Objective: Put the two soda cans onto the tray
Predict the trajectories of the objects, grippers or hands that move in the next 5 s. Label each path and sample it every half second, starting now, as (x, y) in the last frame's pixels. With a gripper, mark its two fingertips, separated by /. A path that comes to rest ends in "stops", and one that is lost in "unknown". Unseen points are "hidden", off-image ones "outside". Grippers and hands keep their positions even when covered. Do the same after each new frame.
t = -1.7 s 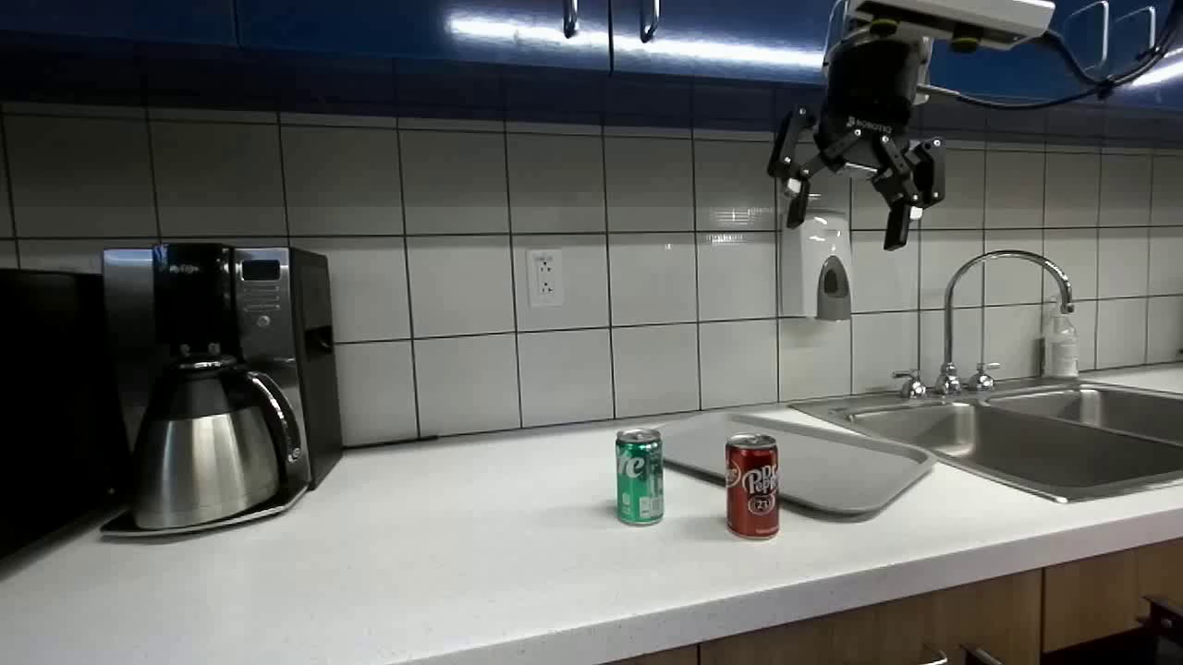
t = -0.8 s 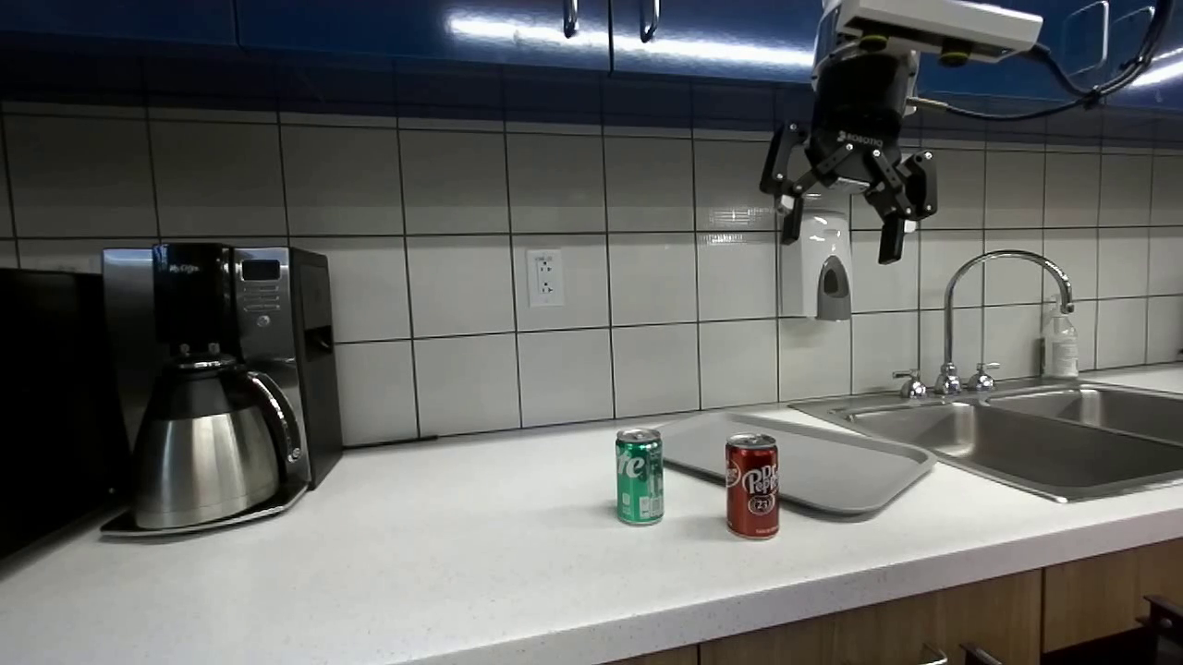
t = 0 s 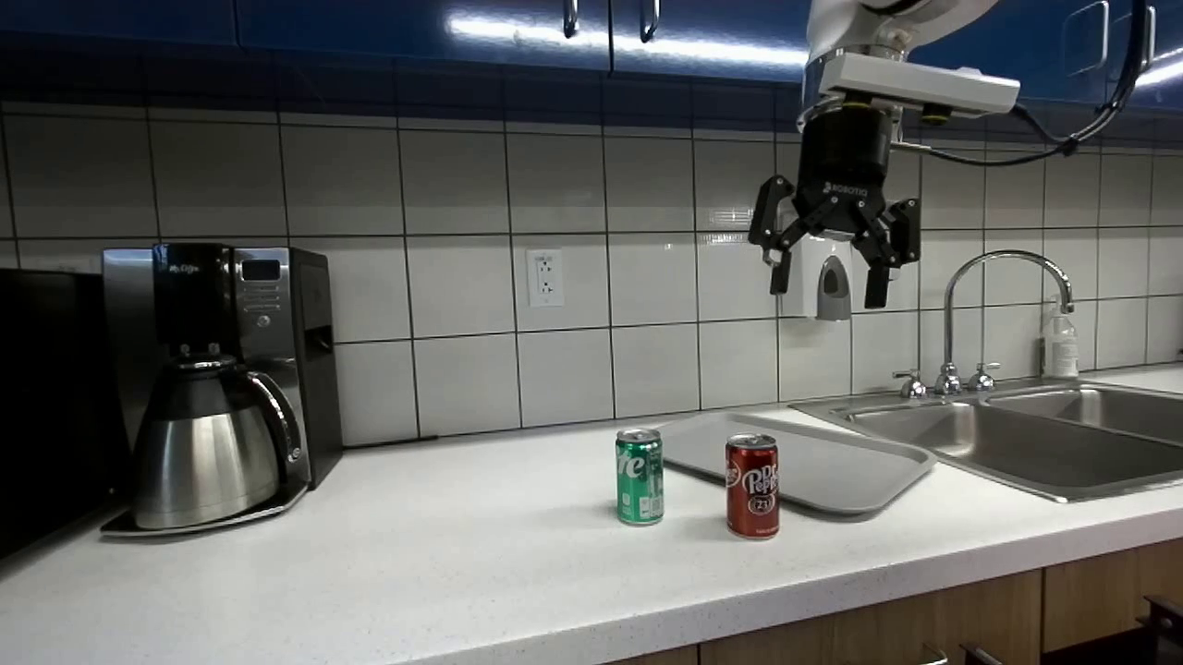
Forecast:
gripper: (870, 307)/(784, 294) (859, 338)/(777, 329) (843, 369)/(765, 367) (829, 398)/(756, 400) (822, 421)/(751, 426) (811, 436)/(742, 442) (795, 448)/(727, 455) (784, 459)/(717, 468) (779, 465)/(712, 475) (774, 471)/(715, 480) (769, 476)/(725, 483)

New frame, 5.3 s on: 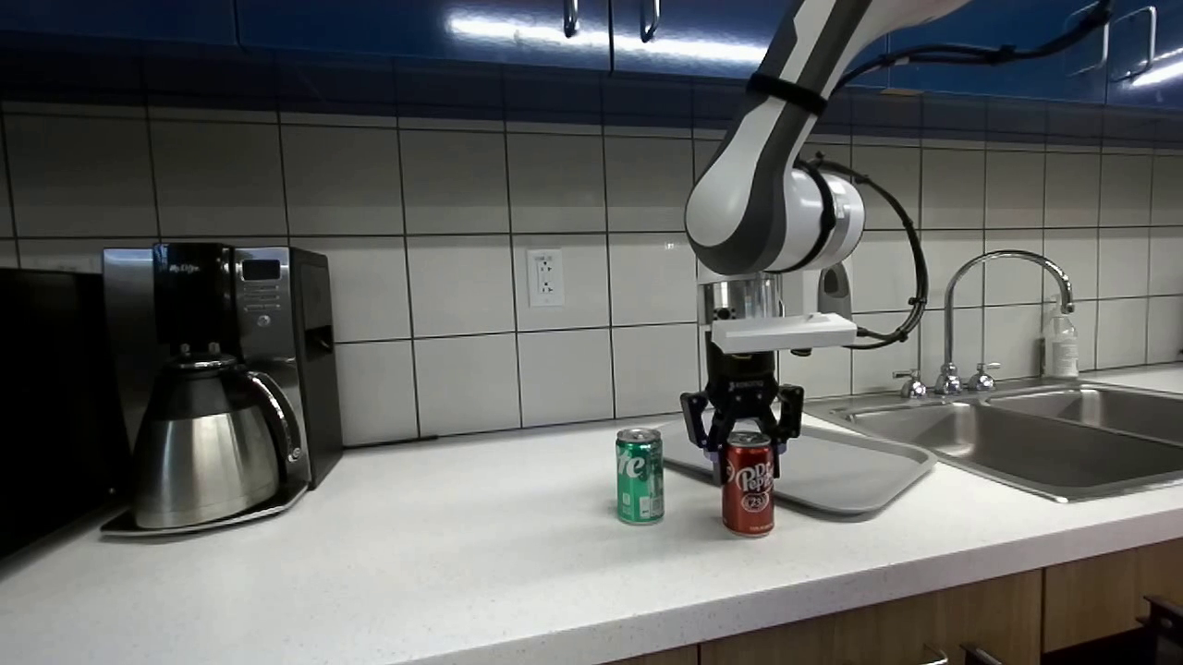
red Dr Pepper can: (747, 484) (744, 459) (748, 434) (772, 422) (796, 413) (817, 418) (829, 422) (840, 424) stops
gripper: (769, 474)/(724, 480) (765, 454)/(721, 459) (768, 425)/(725, 429) (791, 412)/(748, 415) (817, 408)/(774, 409) (839, 413)/(797, 414) (851, 419)/(810, 420) (861, 420)/(820, 421) (867, 421)/(826, 422) (876, 416)/(817, 417) (879, 409)/(818, 409)

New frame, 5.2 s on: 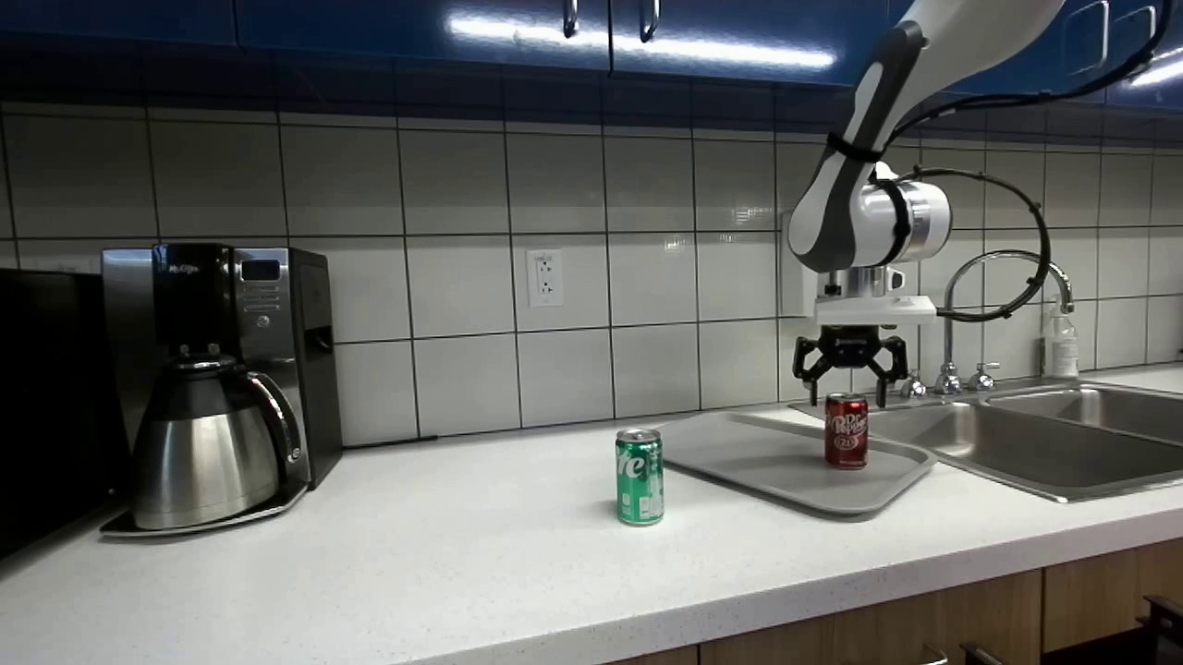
gripper: (878, 404)/(817, 404) (871, 387)/(811, 386) (856, 366)/(797, 364) (818, 354)/(760, 352) (771, 345)/(713, 343) (738, 343)/(678, 340) (707, 348)/(647, 344) (687, 362)/(624, 360) (682, 372)/(619, 372) (681, 371)/(619, 372) (671, 360)/(614, 369)

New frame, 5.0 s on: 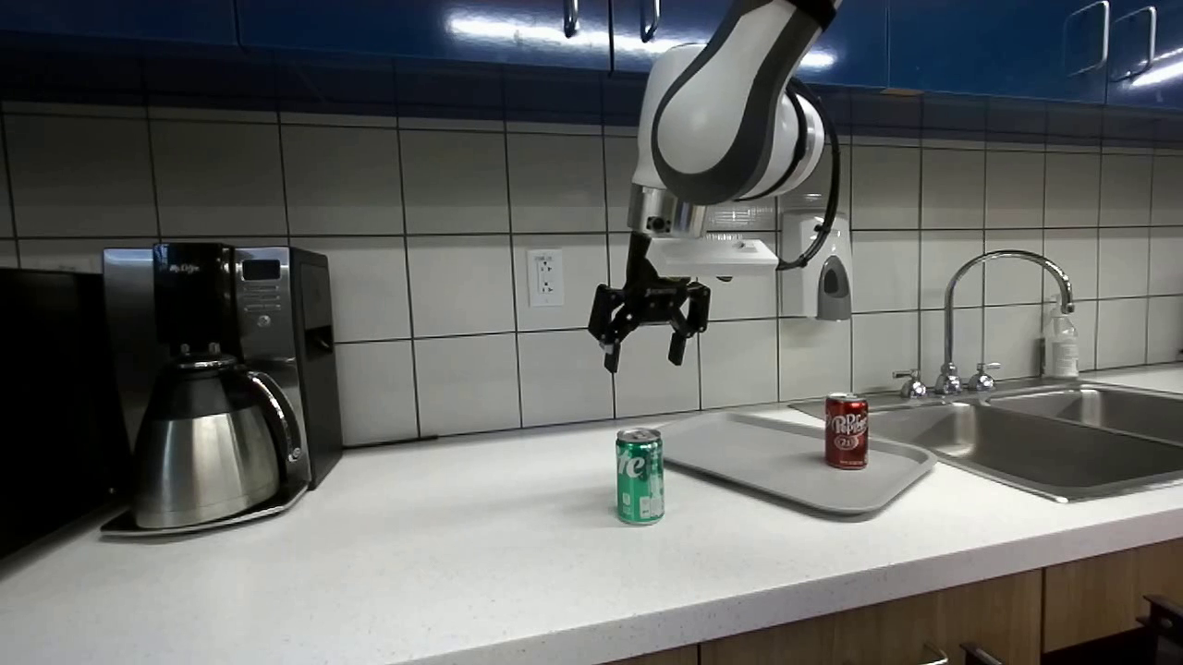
gripper: (671, 360)/(614, 369) (671, 378)/(614, 388) (667, 385)/(610, 394) (653, 394)/(597, 404) (648, 404)/(592, 415) (655, 413)/(599, 425) (656, 422)/(601, 436) (662, 431)/(608, 448) (658, 441)/(605, 459) (661, 447)/(607, 466) (654, 457)/(616, 471)

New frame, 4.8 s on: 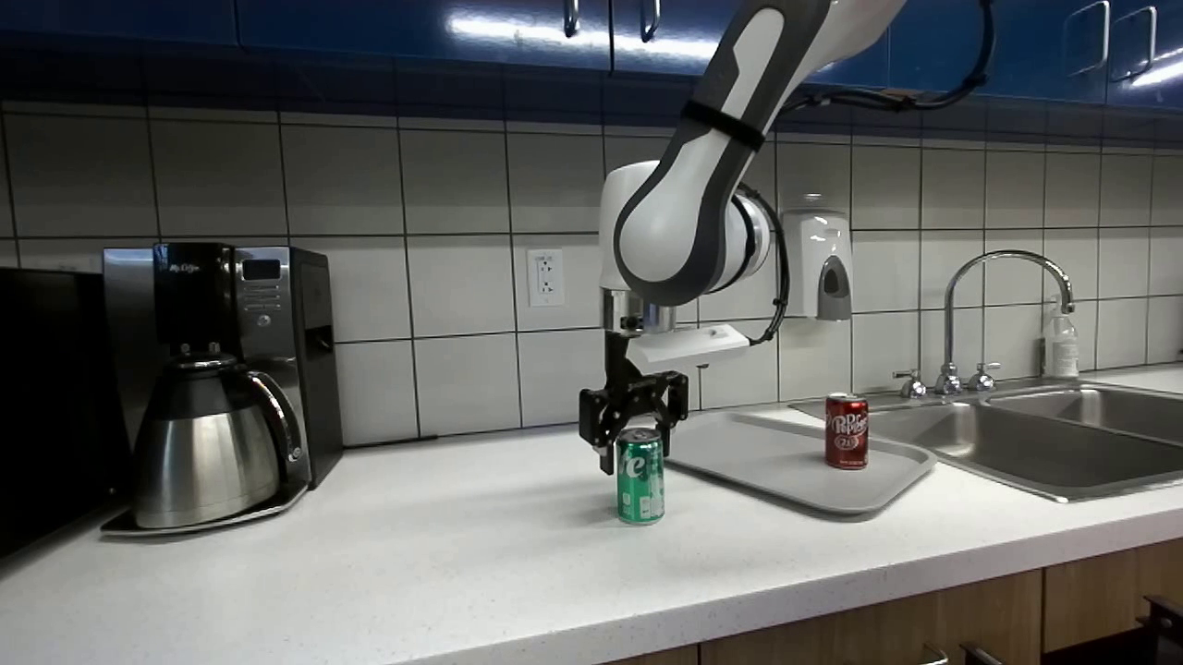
green Sprite can: (640, 477) (640, 477) (638, 469) (639, 452) (652, 438) (670, 425) (690, 420) (710, 416) (728, 416) (746, 426) (755, 436)
gripper: (659, 451)/(609, 469) (652, 458)/(617, 471) (652, 451)/(616, 464) (653, 436)/(618, 448) (664, 422)/(630, 432) (683, 410)/(649, 421) (703, 405)/(669, 415) (724, 402)/(691, 411) (742, 401)/(709, 410) (759, 414)/(725, 424) (769, 422)/(735, 432)

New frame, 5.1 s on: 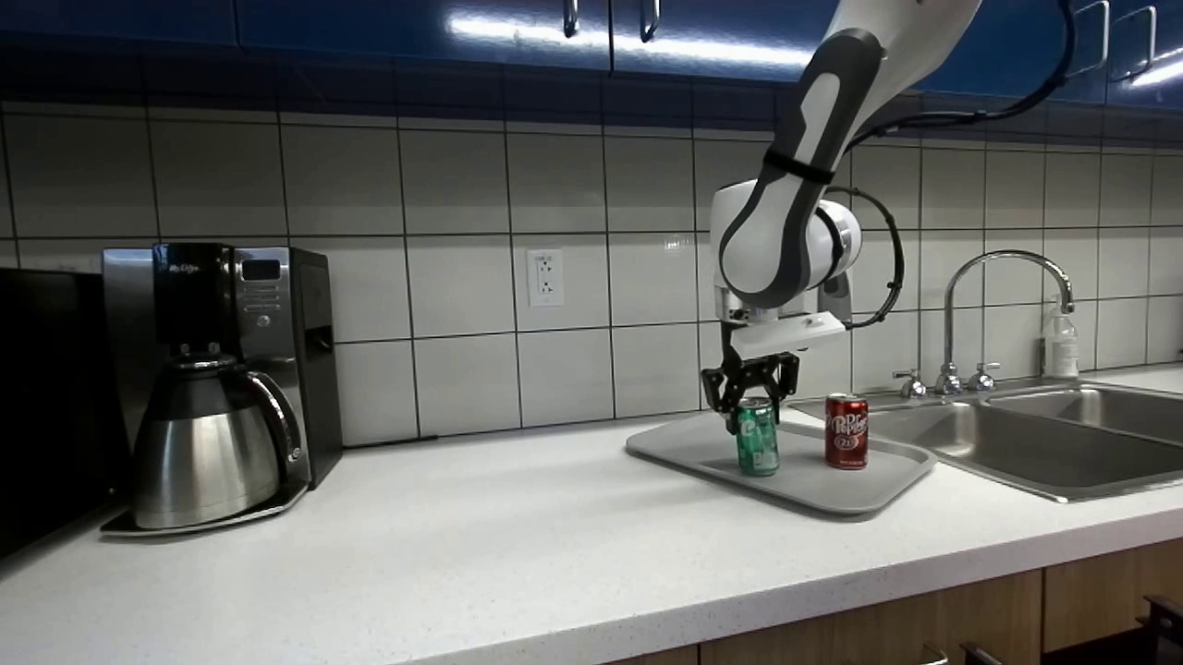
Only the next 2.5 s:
gripper: (771, 420)/(734, 431) (778, 410)/(728, 424) (772, 394)/(723, 407) (755, 372)/(706, 385) (728, 353)/(676, 367) (699, 344)/(641, 359)

